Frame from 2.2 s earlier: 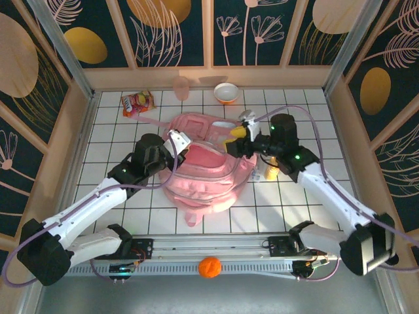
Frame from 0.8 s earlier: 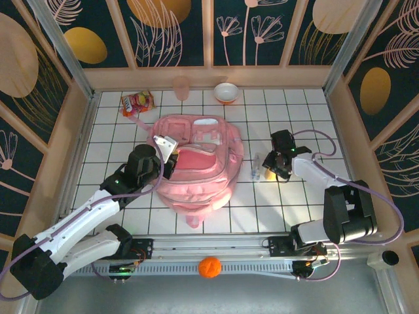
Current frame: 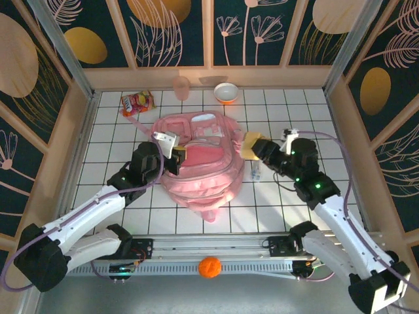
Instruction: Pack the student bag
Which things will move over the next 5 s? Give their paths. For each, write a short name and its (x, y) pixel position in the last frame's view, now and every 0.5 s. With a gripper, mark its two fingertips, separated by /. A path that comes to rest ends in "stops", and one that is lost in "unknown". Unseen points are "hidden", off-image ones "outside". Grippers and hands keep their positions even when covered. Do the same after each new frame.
pink backpack: (198, 162) (198, 162) (198, 161) (191, 159) (192, 161) (188, 159) (184, 156) (181, 155) stops
small yellow pack: (251, 146) (227, 152) (204, 158) (196, 158) (200, 158) (194, 156) (189, 154) stops
robot's right gripper: (252, 144)/(257, 149) (209, 161)/(213, 167) (207, 154)/(210, 162) (195, 150)/(199, 161) (209, 156)/(216, 166) (206, 154)/(211, 159) (189, 153)/(193, 157) (203, 147)/(207, 150) (192, 148)/(195, 150) (199, 148)/(206, 154) (255, 163)/(268, 170)

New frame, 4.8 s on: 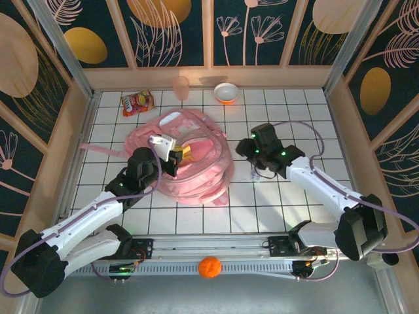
clear plastic stationery case: (257, 168) (255, 163) (254, 159) (228, 162) (206, 160) (197, 152) hidden hidden hidden hidden hidden
robot's left gripper: (180, 148)/(181, 148) (180, 148)/(181, 148) (180, 148)/(181, 148) (181, 148)/(181, 148) (183, 149)/(183, 149) (184, 150)/(184, 150) (184, 150)/(184, 150) (184, 150)/(184, 151) (186, 151)/(186, 151) (183, 149)/(188, 152) (163, 142)/(175, 158)
robot's right gripper: (239, 149)/(251, 157) (252, 172)/(266, 177) (253, 172)/(261, 174) (218, 166)/(225, 168) (199, 169)/(205, 171) (195, 150)/(204, 157) (202, 156)/(208, 160) (206, 157)/(210, 159) (195, 161)/(197, 162) (195, 155)/(203, 159) (213, 156)/(221, 159)

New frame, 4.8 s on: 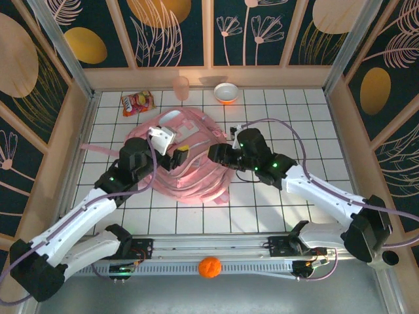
robot's left gripper: (171, 135)/(186, 146) (166, 167)/(168, 183) (169, 167)/(171, 180) (177, 176)/(177, 176) (182, 175)/(182, 175) (184, 173)/(184, 173) (184, 170)/(187, 184) (187, 176)/(187, 177) (189, 177)/(189, 177) (189, 177)/(189, 177) (189, 173)/(189, 174)
robot's right gripper: (208, 153)/(216, 155) (212, 158)/(220, 161) (211, 157)/(219, 160) (210, 163)/(218, 165) (195, 183)/(204, 182) (194, 181)/(200, 180) (195, 178)/(201, 177) (202, 173)/(209, 172) (200, 185)/(208, 184) (203, 180)/(203, 180) (215, 169)/(215, 169)

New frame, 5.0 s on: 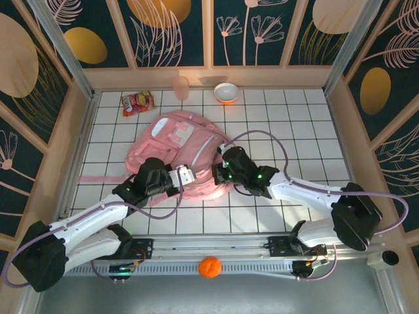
robot's left gripper: (188, 173)/(189, 174) (169, 166)/(173, 174) (183, 163)/(189, 178) (187, 171)/(187, 171) (186, 171)/(186, 171) (183, 169)/(184, 169) (177, 169)/(181, 176) (193, 153)/(200, 167) (204, 161)/(204, 163) (199, 176)/(199, 176) (196, 178)/(196, 179)
robot's right gripper: (215, 169)/(215, 169) (202, 174)/(202, 174) (200, 179)/(200, 179) (200, 176)/(200, 176) (196, 176)/(200, 175) (202, 171)/(202, 171) (215, 166)/(215, 166) (214, 168)/(214, 168) (214, 167)/(214, 167) (222, 164)/(222, 164) (218, 162)/(218, 162)

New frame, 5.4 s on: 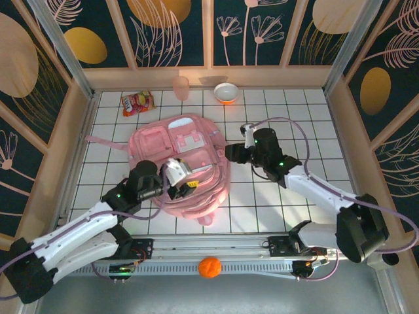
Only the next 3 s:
pink backpack: (181, 165) (182, 165) (183, 165) (211, 168) stops
robot's left gripper: (189, 166)/(197, 181) (138, 160)/(154, 153) (142, 172)/(151, 167) (172, 162)/(182, 159) (142, 137)/(165, 131) (105, 154)/(130, 147) (104, 144)/(128, 138)
robot's right gripper: (226, 149)/(235, 147) (216, 145)/(226, 145) (219, 158)/(227, 159) (243, 170)/(253, 173) (274, 146)/(292, 157) (300, 141)/(319, 152) (280, 146)/(301, 149)

